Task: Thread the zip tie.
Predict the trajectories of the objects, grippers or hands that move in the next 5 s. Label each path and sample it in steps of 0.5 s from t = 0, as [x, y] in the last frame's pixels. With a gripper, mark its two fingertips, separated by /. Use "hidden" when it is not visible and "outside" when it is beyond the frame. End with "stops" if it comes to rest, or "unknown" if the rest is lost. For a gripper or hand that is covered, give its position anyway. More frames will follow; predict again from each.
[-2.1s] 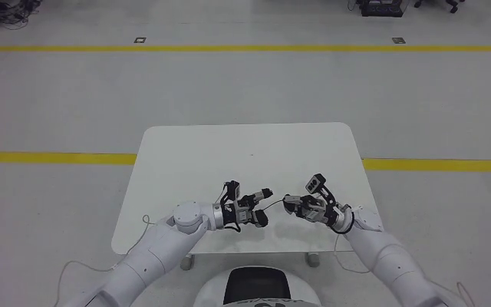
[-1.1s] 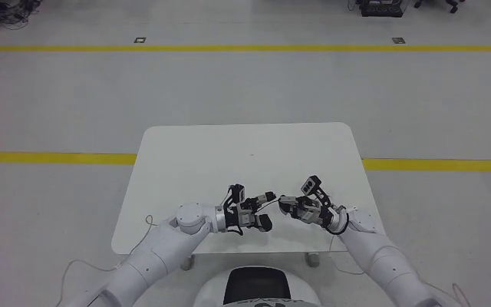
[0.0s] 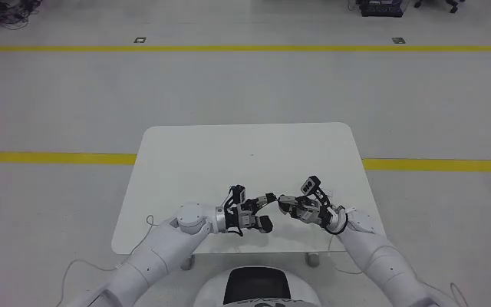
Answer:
black zip tie: [267, 204] [266, 205] [266, 205] [265, 206] [265, 207] [264, 209] [262, 210] [262, 211] [260, 209] [255, 205] [249, 202]
robot's left gripper: [270, 226]/[273, 195] [270, 226]/[272, 195] [271, 224]/[274, 197] [273, 221]/[275, 200] [274, 218]/[276, 203] [274, 212]/[275, 206] [274, 209]/[274, 208] [274, 209]/[274, 209] [272, 208]/[272, 208] [270, 204]/[270, 203] [255, 194]/[255, 194]
robot's right gripper: [278, 198]/[278, 198] [276, 200]/[276, 201] [277, 202]/[277, 202] [277, 202]/[276, 203] [277, 204]/[277, 204] [276, 206]/[276, 207] [274, 207]/[274, 208] [274, 208]/[274, 208] [277, 201]/[274, 212] [290, 188]/[278, 217] [290, 188]/[278, 217]

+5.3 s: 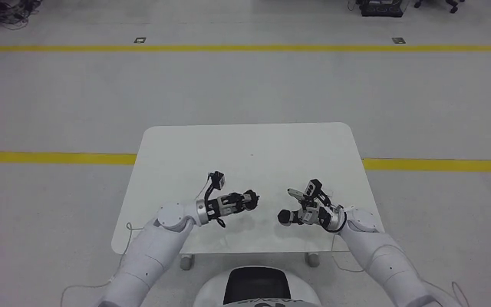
robot's right gripper: [290, 188]/[278, 217] [293, 180]/[301, 200] [297, 171]/[313, 191] [299, 174]/[326, 190] [300, 175]/[329, 189] [305, 183]/[342, 191] [300, 187]/[337, 196] [299, 198]/[338, 194] [297, 201]/[334, 195] [304, 200]/[332, 196] [309, 200]/[326, 198]

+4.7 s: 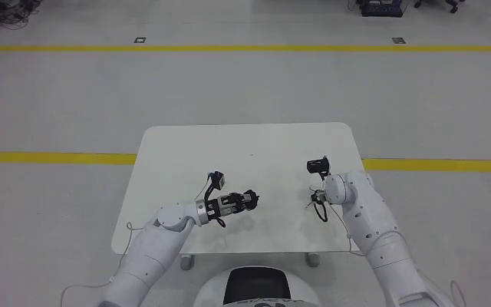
black zip tie: [318, 200] [318, 200] [318, 200] [318, 200] [318, 200] [318, 200] [317, 199] [317, 198] [311, 193] [301, 191] [299, 187]
robot's right gripper: [308, 200]/[329, 197] [310, 200]/[325, 198] [309, 200]/[322, 198] [311, 201]/[320, 200] [312, 201]/[320, 200] [315, 201]/[316, 201] [315, 198]/[316, 198] [317, 192]/[318, 192] [314, 191]/[314, 191] [296, 186]/[297, 186] [296, 186]/[296, 186]

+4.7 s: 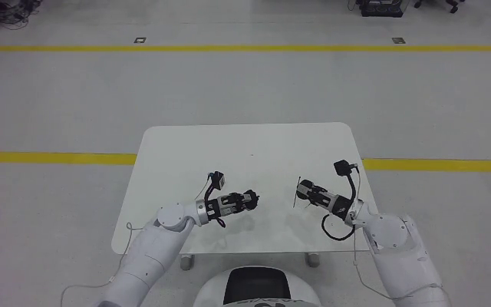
black zip tie: [296, 192] [301, 183] [302, 180] [300, 184] [297, 182] [284, 178] [278, 181] [273, 184] stops
robot's right gripper: [296, 186]/[296, 186] [300, 179]/[300, 179] [305, 176]/[305, 176] [305, 181]/[305, 181] [301, 178]/[301, 178] [281, 176]/[281, 176] [280, 176]/[280, 176] [274, 180]/[274, 180] stops

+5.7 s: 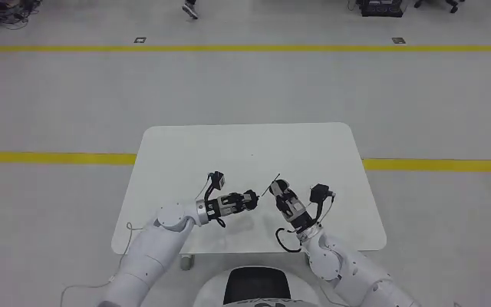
black zip tie: [245, 200] [245, 204] [244, 209] [243, 210] [243, 210] [243, 210] [243, 210] [243, 210] [243, 210] [244, 207] [244, 203]
black zip tie: [271, 185] [272, 187] [270, 192] [267, 195] [265, 197] [263, 198] [262, 200] [261, 201] [258, 203] [259, 200] [260, 195]
robot's left gripper: [256, 196]/[256, 196] [258, 200]/[258, 199] [253, 207]/[253, 207] [254, 208]/[254, 208] [254, 208]/[254, 208] [254, 208]/[254, 208] [254, 208]/[254, 208] [254, 208]/[254, 208] [254, 208]/[254, 208] [254, 208]/[254, 208] [254, 200]/[254, 200]
robot's right gripper: [271, 181]/[272, 181] [272, 183]/[272, 183] [270, 189]/[271, 188] [267, 192]/[267, 192] [264, 193]/[265, 193] [264, 193]/[264, 193] [261, 196]/[261, 196] [261, 197]/[261, 197] [257, 200]/[258, 200] [254, 209]/[265, 198] [255, 208]/[270, 197]

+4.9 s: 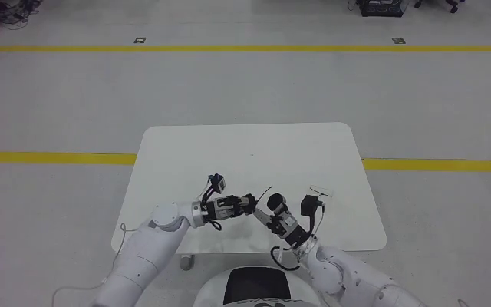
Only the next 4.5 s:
black zip tie: [244, 204] [242, 200] [242, 199] [247, 198] [255, 196] [258, 194] stops
black zip tie: [261, 196] [257, 191] [256, 189] [260, 188] [269, 186] stops
robot's left gripper: [255, 201]/[255, 201] [252, 197]/[252, 196] [250, 195]/[250, 194] [252, 193]/[252, 193] [264, 192]/[264, 192] [264, 185]/[264, 184] [267, 190]/[267, 190] stops
robot's right gripper: [254, 212]/[271, 196] [274, 186]/[273, 196] [329, 191]/[292, 209] [318, 193]/[283, 213] [315, 182]/[278, 209] [307, 183]/[271, 211] [297, 183]/[268, 206] [286, 185]/[268, 201] [280, 188]/[268, 199] [277, 188]/[268, 197]

